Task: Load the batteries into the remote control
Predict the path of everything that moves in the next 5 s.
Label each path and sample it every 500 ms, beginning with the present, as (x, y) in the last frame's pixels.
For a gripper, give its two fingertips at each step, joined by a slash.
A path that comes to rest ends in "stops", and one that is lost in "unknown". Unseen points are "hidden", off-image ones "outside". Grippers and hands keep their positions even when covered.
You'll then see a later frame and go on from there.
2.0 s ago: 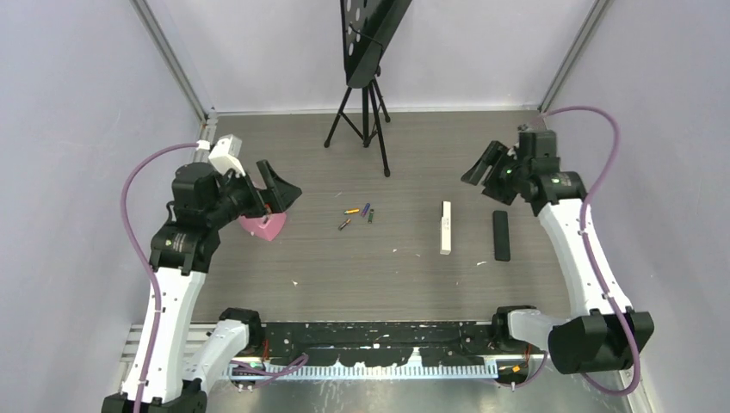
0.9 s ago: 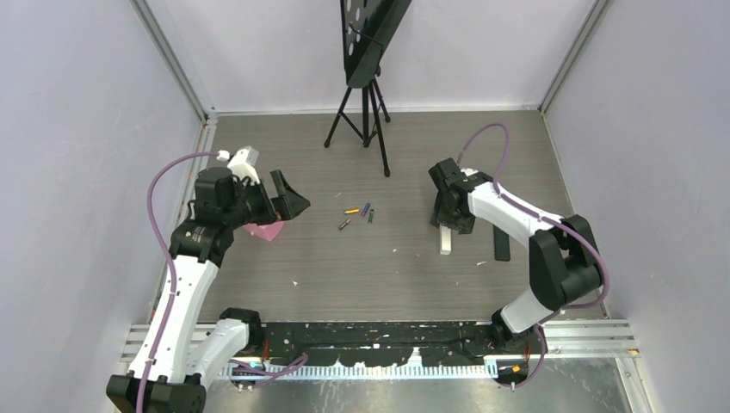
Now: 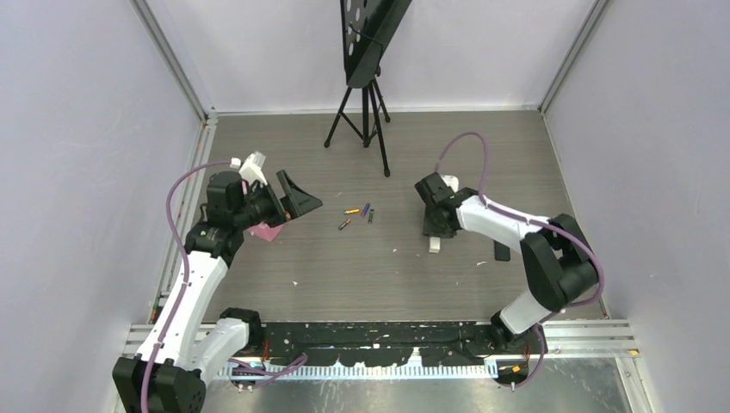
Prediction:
white remote control: (436, 226) (370, 211) (363, 214) (360, 218) (361, 215) (364, 200) (365, 180) (359, 173) (356, 170) (359, 168) (363, 166)
white battery cover: (436, 226) (370, 211) (363, 214) (360, 218) (361, 215) (364, 200) (365, 180) (359, 173) (356, 170) (359, 168) (363, 166)
robot's left gripper: (301, 210)/(321, 201) (330, 204)/(346, 193) (346, 210)/(356, 202) (350, 214)/(356, 209) (353, 215)/(356, 211) (359, 188)/(361, 188) (357, 170)/(356, 175) (348, 163)/(347, 171) (347, 162)/(347, 171) (353, 174)/(354, 190) (349, 176)/(351, 195)
robot's right gripper: (430, 234)/(439, 235) (370, 222)/(379, 218) (363, 227)/(370, 222) (360, 233)/(368, 227) (361, 234)/(369, 227) (371, 214)/(400, 205) (384, 192)/(391, 213) (380, 166)/(369, 185) (369, 165)/(363, 174) (372, 165)/(368, 174) (380, 153)/(375, 162)

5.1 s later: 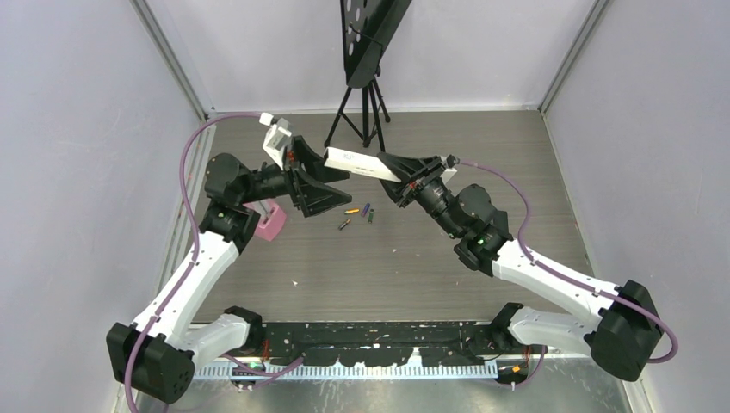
white remote control: (364, 165) (358, 174) (356, 175) (359, 179) (361, 175) (362, 172) (363, 172) (364, 172) (364, 171) (357, 172) (353, 178)
white battery cover: (364, 165) (358, 174) (356, 175) (359, 179) (361, 175) (362, 172) (363, 172) (364, 172) (364, 171) (357, 172) (355, 175)
robot's left gripper: (349, 175)/(351, 195) (351, 168)/(354, 188) (351, 171)/(353, 180) (352, 174)/(353, 183) (357, 166)/(356, 177) (356, 164)/(355, 175) (356, 165)/(355, 176) (356, 164)/(355, 175) (356, 163)/(355, 173) (348, 165)/(349, 174) (347, 171)/(348, 181)
robot's right gripper: (378, 155)/(372, 163) (370, 164)/(366, 173) (368, 166)/(364, 176) (396, 157)/(383, 184) (387, 179)/(381, 193) (382, 181)/(378, 188) (384, 174)/(374, 190) (378, 168)/(375, 175) (382, 168)/(378, 174) (385, 178)/(384, 193) (384, 185)/(384, 188)

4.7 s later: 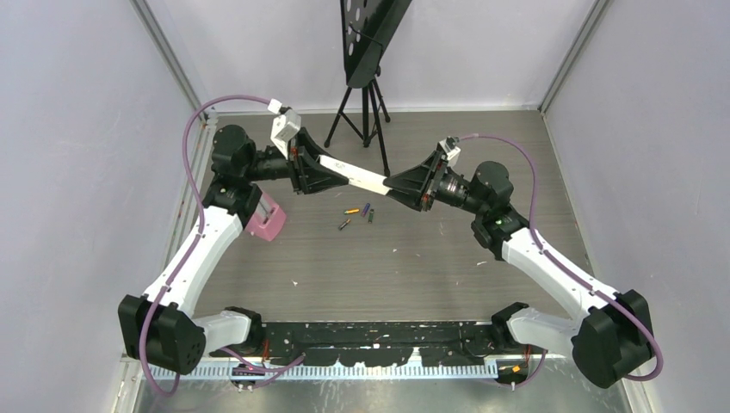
white remote control: (355, 176) (352, 179) (346, 189) (347, 189) (349, 187) (353, 199) (350, 208) (349, 202) (352, 183) (348, 177) (335, 185)
white battery cover: (356, 175) (355, 176) (377, 176) (405, 203) (426, 231) (427, 232) (427, 232) (427, 232) (427, 232) hidden hidden
robot's left gripper: (348, 169)/(349, 178) (347, 173)/(347, 183) (342, 178)/(345, 186) (341, 189)/(345, 195) (343, 183)/(347, 189) (348, 193)/(348, 201) (350, 204)/(349, 213) (349, 207)/(346, 221) (342, 167)/(352, 166) stops
robot's right gripper: (385, 181)/(385, 190) (385, 186)/(385, 186) (400, 179)/(400, 179) (435, 207)/(435, 207) (443, 231)/(461, 250) (403, 208)/(421, 208) (364, 232)/(374, 214) (365, 238)/(368, 231) (364, 205)/(373, 198) (355, 205)/(365, 199) (351, 205)/(361, 200)

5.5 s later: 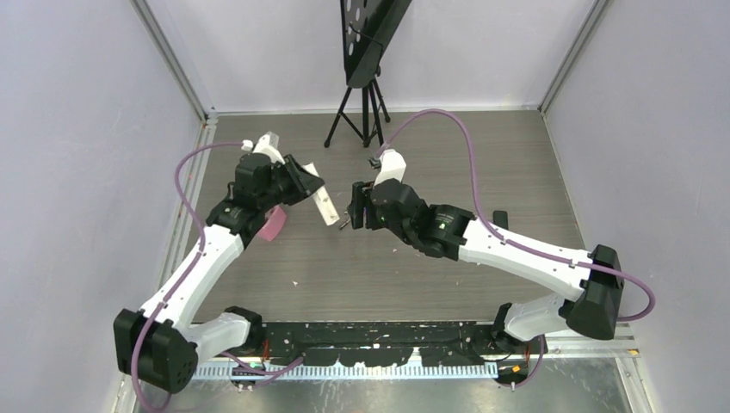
white remote control: (322, 194) (289, 201) (279, 202) (276, 203) (277, 204) (279, 205) (293, 209) (323, 217) (333, 217) stops
black and copper battery: (344, 224) (344, 224) (344, 224) (344, 224) (344, 224) (348, 227) (365, 239) (399, 261) (409, 267) hidden hidden
robot's left gripper: (315, 183)/(321, 181) (276, 189)/(284, 187) (272, 191)/(280, 189) (269, 191)/(276, 189) (269, 191)/(277, 189) (271, 192)/(278, 191) (279, 194)/(286, 193) (332, 211)/(336, 214) (334, 200)/(337, 205) stops
robot's right gripper: (349, 208)/(373, 203) (338, 208)/(358, 212) (347, 216)/(361, 222) (343, 219)/(355, 224) (345, 220)/(354, 223) (345, 219)/(354, 221) (358, 229)/(361, 230) (407, 256)/(410, 255) (407, 261)/(415, 259) (415, 270)/(423, 270) (418, 266)/(427, 267)

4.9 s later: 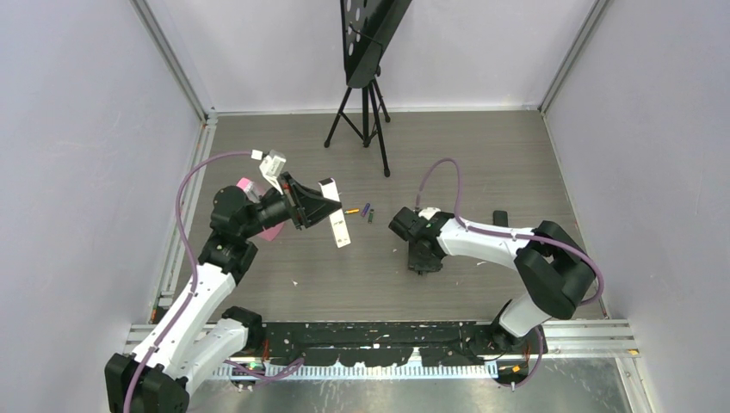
white remote control: (335, 212) (340, 216) (344, 209) (348, 205) (348, 205) (347, 205) (347, 205) (344, 199) (341, 181) stops
black and copper battery: hidden (417, 267) (386, 227) (356, 220) (355, 221) hidden hidden hidden (351, 196) hidden (349, 199)
robot's left gripper: (337, 198)/(340, 202) (342, 202)/(345, 204) (344, 194)/(347, 196) (349, 191)/(350, 191) (349, 191)/(351, 191) (349, 193)/(350, 191) (349, 193)/(350, 192) (347, 186)/(348, 185) (342, 169)/(342, 168) stops
robot's right gripper: (418, 268)/(429, 269) (419, 263)/(420, 263) (386, 215)/(387, 215) (357, 216)/(357, 215) (353, 213)/(354, 213) (349, 221)/(355, 217) (344, 221)/(357, 215) (356, 205)/(383, 209) (341, 206)/(358, 223) (340, 190)/(353, 209) (344, 181)/(354, 201)

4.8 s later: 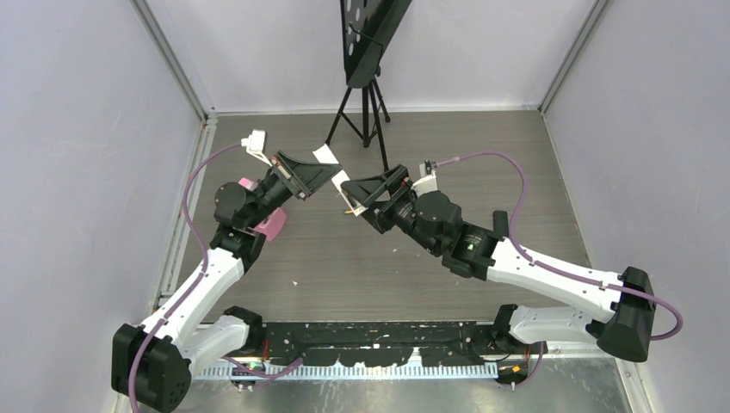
white remote control: (340, 180) (341, 181) (341, 183) (340, 183) (338, 183) (337, 182) (337, 183) (330, 195) (324, 203) (318, 210) (317, 211)
black and copper battery: (349, 199) (350, 200) (350, 202) hidden hidden hidden (346, 199) (337, 210) (330, 217) (323, 225) (323, 226)
robot's left gripper: (339, 165)/(340, 165) (340, 167)/(341, 166) (341, 169)/(342, 168) (339, 166)/(339, 163) (338, 165)/(337, 161) (337, 170)/(337, 166) (337, 170)/(337, 167) (323, 186)/(327, 184) (308, 196)/(314, 195) (314, 199)/(319, 199) (314, 199)/(320, 198)
robot's right gripper: (343, 184)/(354, 203) (341, 181)/(352, 202) (336, 190)/(345, 204) (333, 189)/(340, 200) (329, 186)/(335, 198) (333, 193)/(340, 204) (340, 200)/(343, 205) (348, 212)/(365, 219) (378, 206)/(389, 208) (373, 218)/(386, 219) (369, 219)/(383, 218)

